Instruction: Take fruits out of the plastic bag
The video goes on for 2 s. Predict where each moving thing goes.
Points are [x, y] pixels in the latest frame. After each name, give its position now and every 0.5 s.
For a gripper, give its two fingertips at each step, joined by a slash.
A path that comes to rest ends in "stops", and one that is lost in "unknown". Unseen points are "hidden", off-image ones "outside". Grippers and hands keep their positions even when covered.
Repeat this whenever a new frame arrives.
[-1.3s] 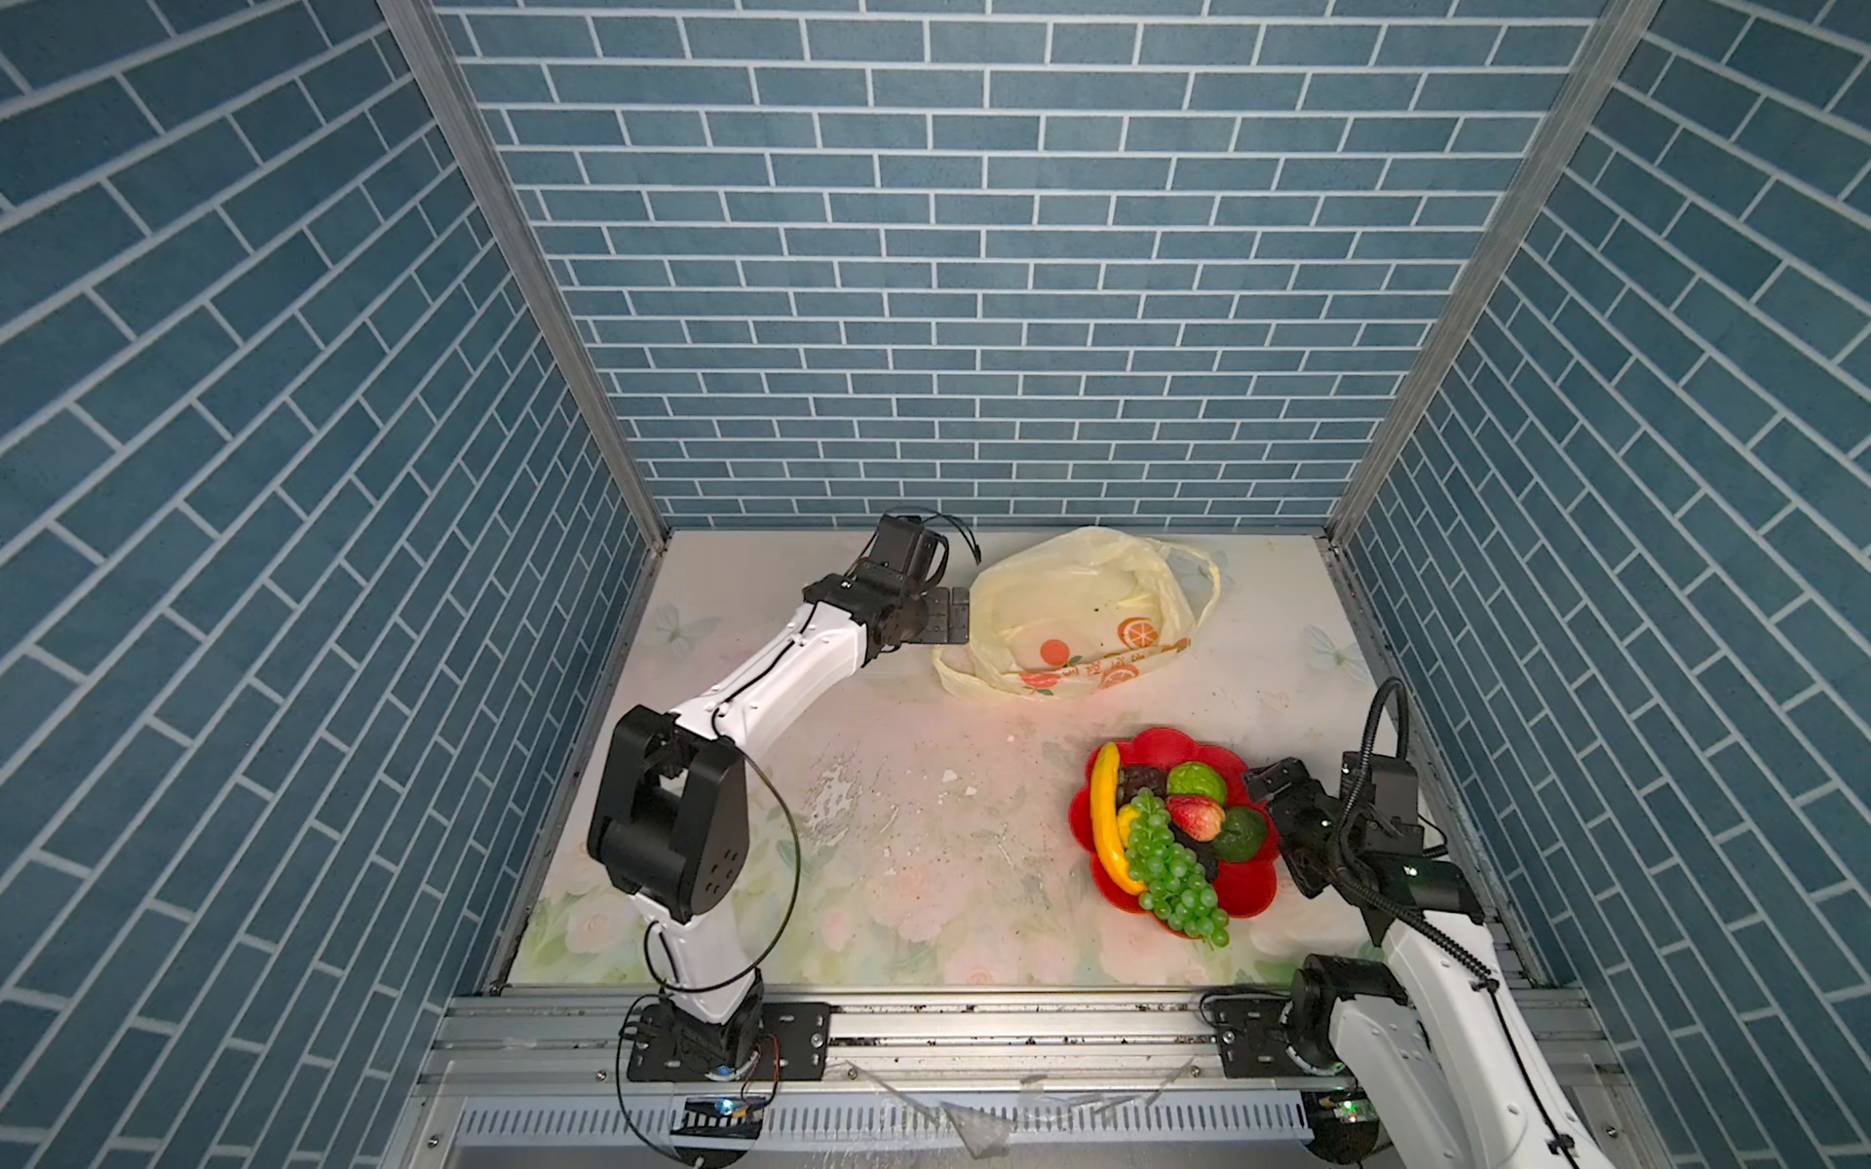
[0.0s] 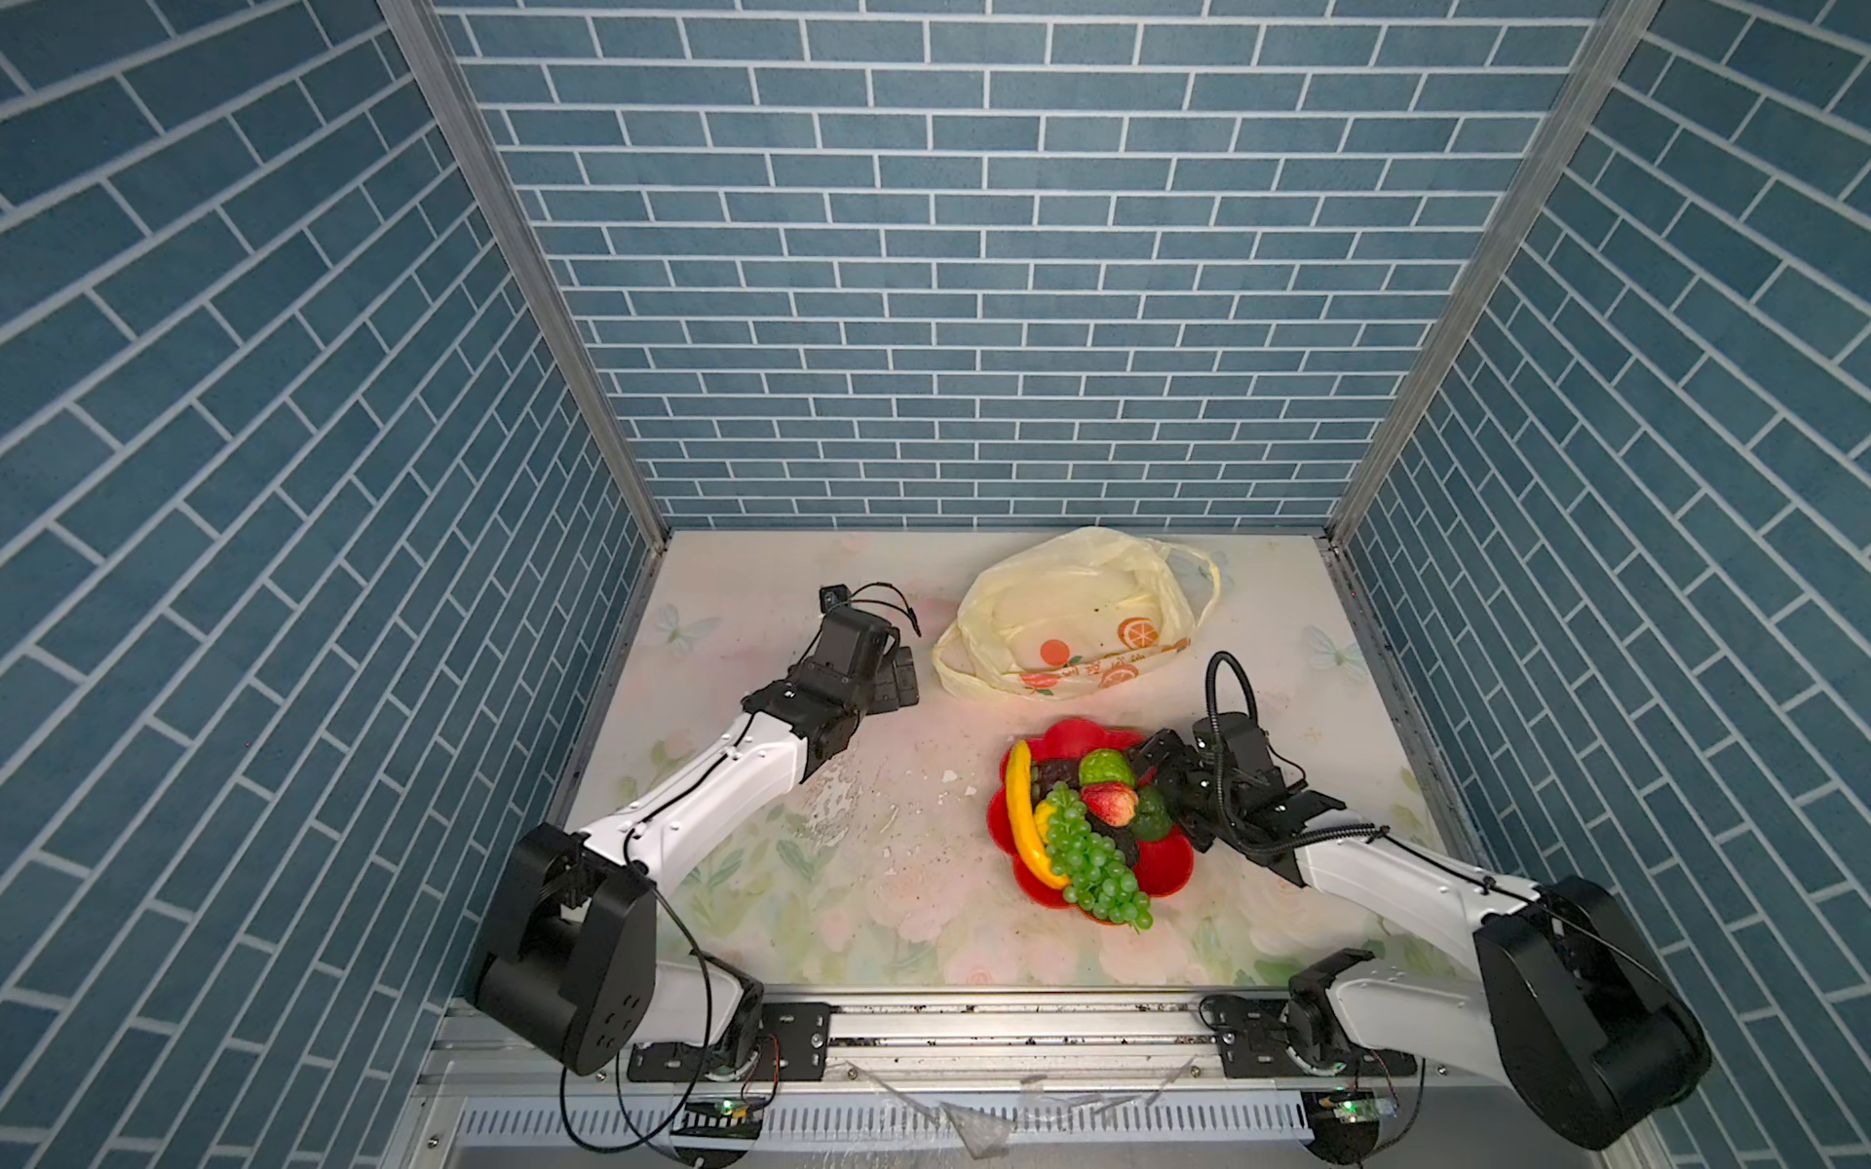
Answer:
red flower-shaped bowl of fruit: [1090, 815] [1050, 815] stops
robot's left gripper: [831, 676]/[902, 665] [824, 680]/[895, 669] [801, 663]/[875, 653] [726, 677]/[799, 675] [747, 700]/[817, 708]
robot's right gripper: [1128, 753]/[1168, 806] [1076, 733]/[1118, 780] [1140, 701]/[1194, 743] [1244, 693]/[1320, 706] [1247, 687]/[1319, 697]

